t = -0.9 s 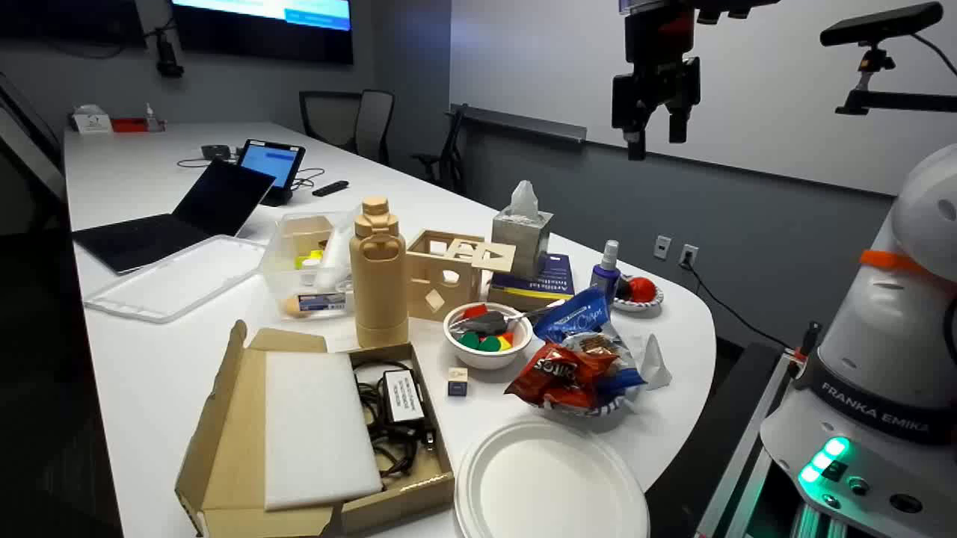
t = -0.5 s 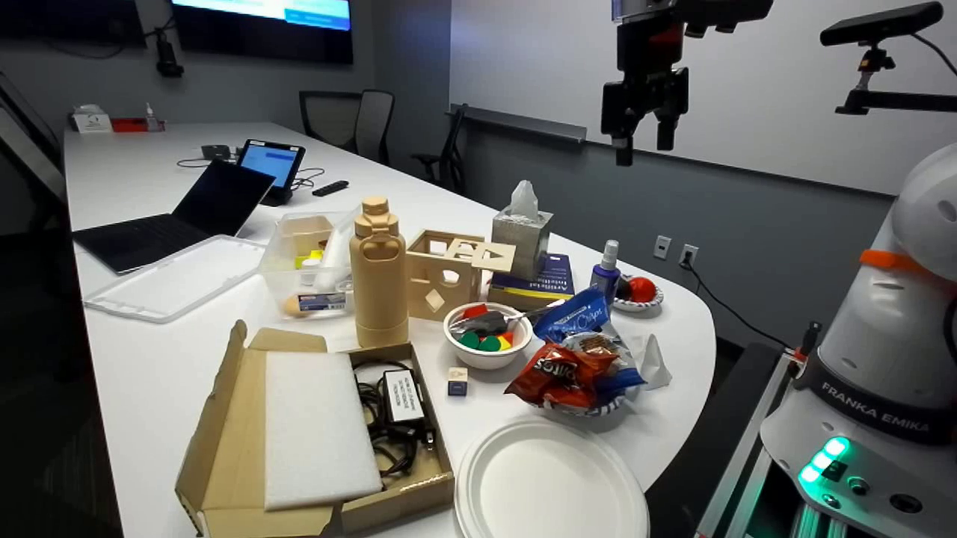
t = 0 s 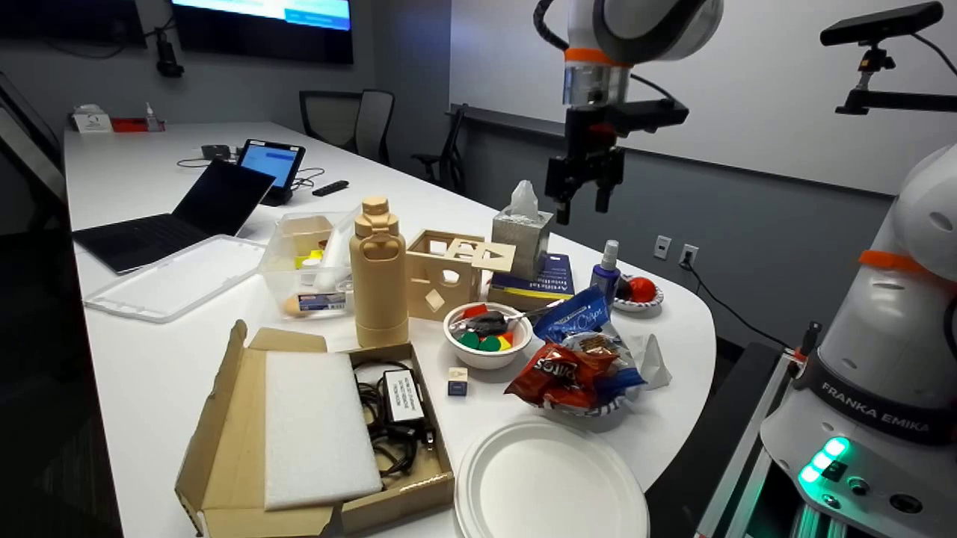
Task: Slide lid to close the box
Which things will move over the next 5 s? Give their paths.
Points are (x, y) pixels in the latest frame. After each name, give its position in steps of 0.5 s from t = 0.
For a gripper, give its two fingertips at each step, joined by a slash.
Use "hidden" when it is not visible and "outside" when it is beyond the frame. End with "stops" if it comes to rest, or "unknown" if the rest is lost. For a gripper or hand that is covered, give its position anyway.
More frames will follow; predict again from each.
wooden lid with shape cutouts: (480, 253) (480, 253) (480, 253) (480, 253) (480, 253) (480, 253) (475, 253) (464, 251) (449, 248) (439, 246) (430, 244)
gripper: (600, 212)/(565, 224) (562, 253)/(528, 264) (553, 252)/(520, 261) (553, 252)/(519, 260) (558, 254)/(524, 262) (557, 260)/(524, 269) (548, 261)/(514, 269) (539, 263)/(505, 271) (523, 259)/(489, 265) (511, 259)/(476, 265) (501, 252)/(466, 258)

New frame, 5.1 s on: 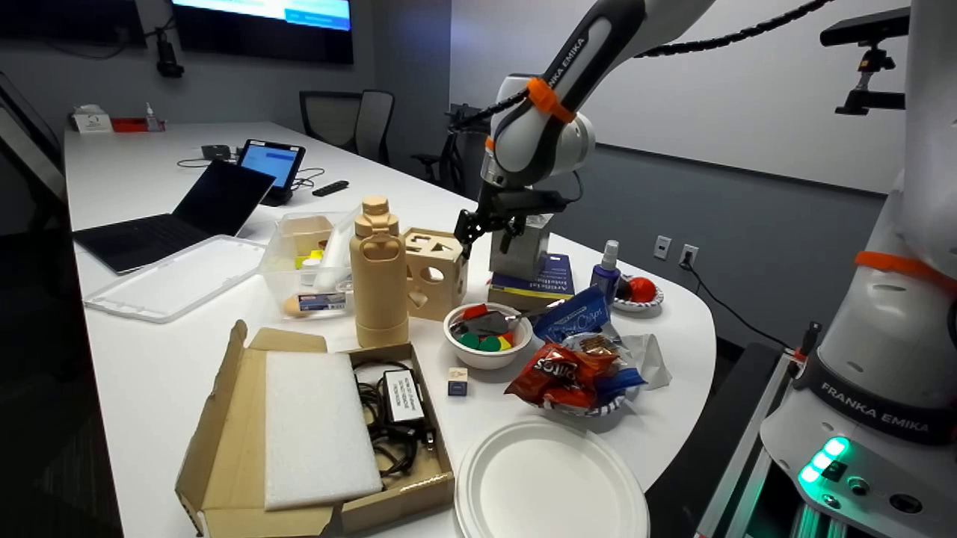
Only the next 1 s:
gripper: (501, 252)/(467, 258) (503, 238)/(467, 243) (509, 212)/(471, 216)

